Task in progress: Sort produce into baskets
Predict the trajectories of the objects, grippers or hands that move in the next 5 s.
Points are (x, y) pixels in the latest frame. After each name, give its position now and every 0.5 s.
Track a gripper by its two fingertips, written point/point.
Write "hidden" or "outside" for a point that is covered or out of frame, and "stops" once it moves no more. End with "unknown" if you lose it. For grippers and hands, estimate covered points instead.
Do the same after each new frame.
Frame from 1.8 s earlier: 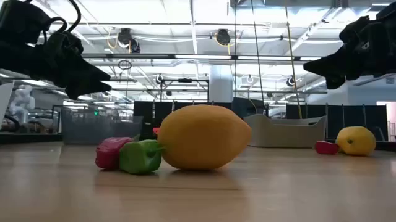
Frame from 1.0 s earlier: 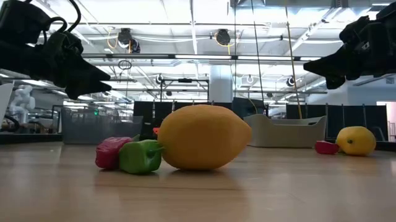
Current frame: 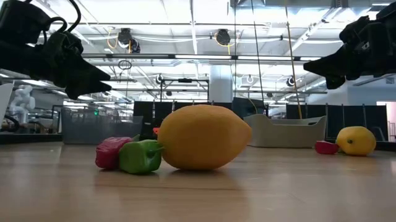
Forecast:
robot's left gripper: (111, 89)/(109, 79) (111, 89)/(109, 79) (111, 89)/(109, 79) (111, 89)/(109, 79) (111, 89)/(109, 79) (111, 89)/(109, 79) (111, 88)/(110, 77) (115, 75)/(113, 62) (129, 54)/(128, 40) (181, 57)/(188, 49) (199, 90)/(210, 86)
robot's right gripper: (303, 68)/(303, 68) (303, 68)/(303, 68) (303, 68)/(303, 68) (303, 68)/(303, 68) (303, 68)/(303, 68) (303, 68)/(303, 68) (303, 68)/(303, 68) (302, 58)/(302, 58) (304, 26)/(303, 28) (283, 23)/(283, 26) (273, 32)/(272, 40)

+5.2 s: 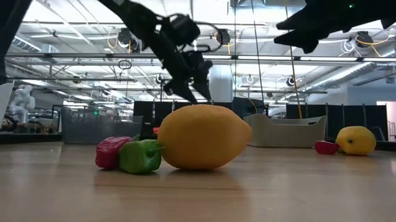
yellow lemon: hidden hidden hidden hidden hidden (174, 87) (131, 76) (111, 94) (108, 100) (108, 110) (107, 124)
robot's left gripper: (196, 105)/(209, 102) (191, 125)/(205, 125) (193, 129)/(207, 128) (194, 139)/(207, 141) (193, 139)/(203, 141) (175, 92)/(183, 92) (129, 79)/(135, 79) (112, 102)/(121, 104) (110, 105)/(119, 108) stops
robot's right gripper: (276, 27)/(273, 41) (273, 43)/(268, 59) (269, 46)/(265, 60) (267, 46)/(263, 57) (266, 47)/(263, 58) (267, 41)/(263, 54) (269, 34)/(263, 50) (267, 28)/(261, 45) stops

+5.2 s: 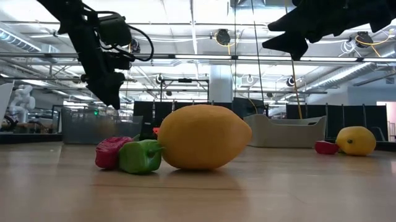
orange-yellow lemon: (204, 137) (204, 137) (204, 137) (204, 137) (204, 137) (204, 137) (204, 137) (201, 137) (199, 136) (196, 136) (194, 136)
robot's left gripper: (110, 105)/(119, 109) (132, 91)/(140, 86) (169, 62)/(163, 42) (210, 78)/(207, 67) (232, 63)/(219, 36) (217, 77)/(210, 57) (220, 111)/(212, 101) (216, 138)/(208, 135) (213, 141)/(205, 137) (210, 143)/(200, 137) (210, 144)/(197, 138)

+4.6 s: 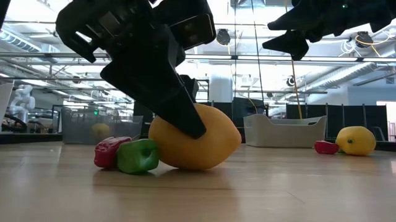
orange-yellow lemon: (194, 136) (194, 136) (190, 105) (176, 77) (132, 73) (122, 100) (128, 108) (135, 106) (132, 111) (123, 127) (116, 129)
robot's left gripper: (210, 144)/(199, 137) (210, 144)/(197, 138) (209, 143)/(196, 139) (194, 61)/(185, 50) (129, 79)/(132, 82) (121, 101)/(131, 102) (126, 110)/(136, 112) (134, 106)/(145, 108) (133, 108)/(143, 109) (128, 107)/(141, 109) (172, 79)/(181, 67)
robot's right gripper: (267, 28)/(261, 46) (267, 29)/(262, 46) (267, 29)/(262, 47) (267, 29)/(262, 47) (267, 30)/(261, 45) (258, 13)/(255, 21) (268, 51)/(263, 59) (265, 55)/(263, 61) (264, 52)/(263, 61) (265, 55)/(264, 63) (264, 50)/(263, 60)

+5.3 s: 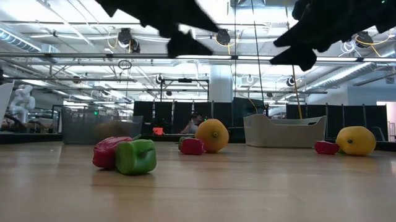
yellow lemon: (356, 141) (356, 141) (356, 141) (356, 141) (356, 141) (356, 141) (368, 141) (376, 141) stops
robot's left gripper: (215, 53)/(221, 31) (257, 46)/(269, 14) (291, 45)/(316, 13) (326, 63)/(367, 38) (333, 96)/(376, 84) (315, 102)/(353, 97) (303, 118)/(337, 120) (300, 123)/(333, 126) (249, 93)/(267, 99) (226, 99)/(238, 106) (221, 95)/(230, 106)
robot's right gripper: (274, 45)/(269, 62) (296, 20)/(284, 47) (308, 42)/(300, 62) (319, 72)/(318, 83) (317, 84)/(320, 90) (344, 110)/(360, 111) (341, 130)/(355, 129) (338, 133)/(356, 132) (342, 132)/(358, 132) (343, 132)/(359, 133) (337, 108)/(355, 111)

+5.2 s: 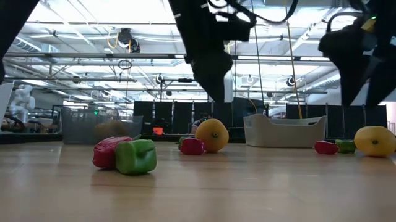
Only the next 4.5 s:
yellow lemon: (375, 141) (375, 141) (377, 141) (378, 141) (378, 141) (378, 141) (377, 141) (377, 141) (363, 126) (316, 55)
robot's left gripper: (215, 89)/(221, 103) (208, 63)/(211, 76) (225, 67)/(231, 74) (226, 69)/(232, 75) (225, 69)/(232, 75) (219, 74)/(225, 81) (209, 65)/(212, 73) (161, 53)/(165, 55) (171, 49)/(170, 35) (219, 23)/(206, 10)
robot's right gripper: (348, 106)/(371, 111) (355, 118)/(388, 120) (367, 139)/outside (364, 139)/outside (355, 135)/(387, 132) (356, 146)/(389, 144) (355, 148)/(385, 146) (354, 154)/(380, 150) (351, 139)/(371, 137) (289, 63)/(296, 83)

